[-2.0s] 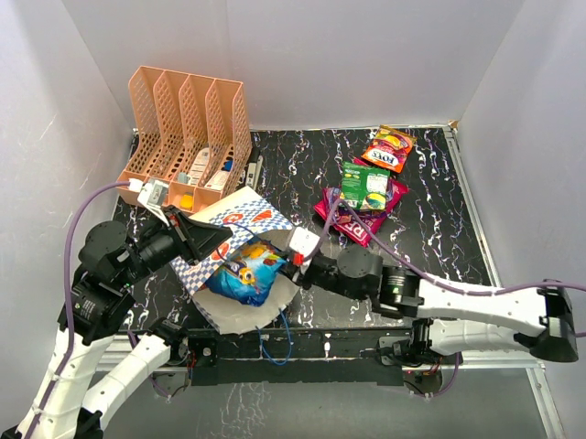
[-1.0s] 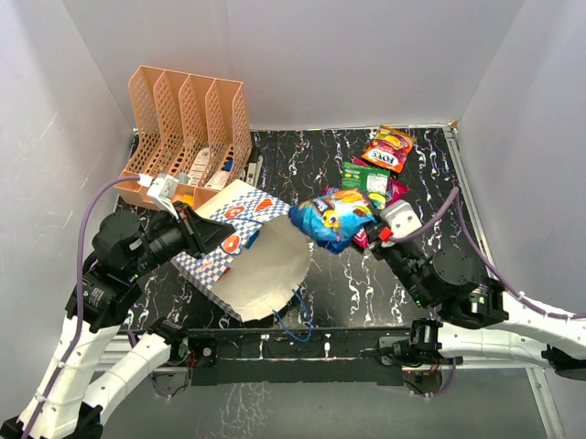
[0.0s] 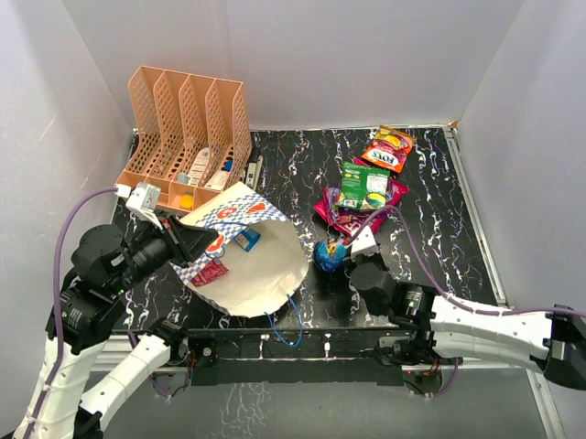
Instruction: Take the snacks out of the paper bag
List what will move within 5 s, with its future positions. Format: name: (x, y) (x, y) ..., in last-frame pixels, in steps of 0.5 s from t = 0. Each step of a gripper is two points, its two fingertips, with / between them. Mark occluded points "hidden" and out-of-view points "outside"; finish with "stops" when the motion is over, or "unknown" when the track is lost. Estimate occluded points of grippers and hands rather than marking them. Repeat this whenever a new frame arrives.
small blue snack packet: (245, 239) (245, 241) (247, 242) (247, 242) hidden hidden hidden hidden (235, 313) (262, 285) (301, 242)
small red snack packet: (208, 272) (205, 272) (207, 273) (207, 273) (207, 272) (207, 271) (209, 269) (216, 268) (223, 267) (219, 267) (216, 265)
robot's right gripper: (359, 246)/(363, 244) (332, 259)/(358, 248) (299, 273)/(319, 244) (236, 299)/(252, 265) (224, 256)/(247, 234) (229, 240)/(247, 226) (239, 241)/(241, 239) (246, 275)/(247, 272) (248, 314)/(248, 312) (260, 289)/(261, 287) (341, 225)/(343, 224)

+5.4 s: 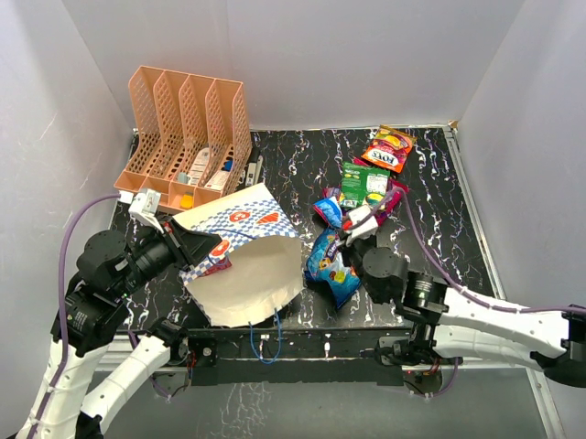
blue checkered paper bag: (240, 256) (239, 256) (239, 256) (239, 256) (239, 256) (239, 256) (239, 252) (239, 253) (240, 253) (248, 252) (254, 248)
small blue snack packet: (330, 211) hidden hidden (352, 234) stops
small red snack packet: (214, 264) (214, 264) (214, 264) (214, 264) (214, 264) (214, 264) (210, 267) hidden hidden (240, 282) (249, 286)
robot's right gripper: (339, 227)/(341, 226) (347, 239)/(349, 238) (332, 239)/(355, 224) (295, 294)/(299, 263) (250, 315)/(248, 289) (218, 290)/(219, 265) (202, 274)/(217, 245) (203, 267)/(224, 247) (219, 256)/(224, 251) (232, 262)/(237, 257) (254, 287)/(257, 281)

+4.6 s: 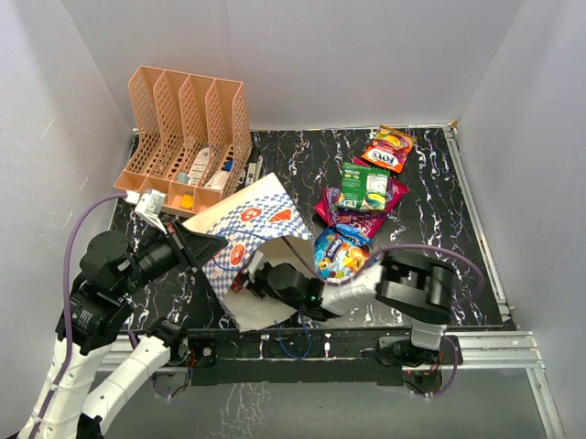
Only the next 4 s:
blue checkered paper bag: (251, 252) (255, 247) (261, 247) (268, 248) (275, 250) (241, 248) (237, 249) stops
small red snack packet: (240, 282) (253, 288) (275, 261) (301, 231) (326, 201) (330, 199) (339, 207) (343, 223) (345, 234)
robot's left gripper: (226, 238)/(227, 239) (230, 223)/(231, 224) (231, 202)/(232, 202) (248, 184)/(248, 183) (232, 189)/(233, 189) (180, 230)/(181, 229) (154, 232)/(171, 222) (137, 223)/(170, 206) (134, 211)/(168, 196)
robot's right gripper: (239, 275)/(243, 269) (258, 291)/(261, 284) (288, 231)/(293, 223) (312, 214)/(319, 208) (328, 207)/(336, 202) (332, 204)/(340, 201) (339, 213)/(347, 212) (339, 232)/(346, 232) (337, 235)/(368, 238)

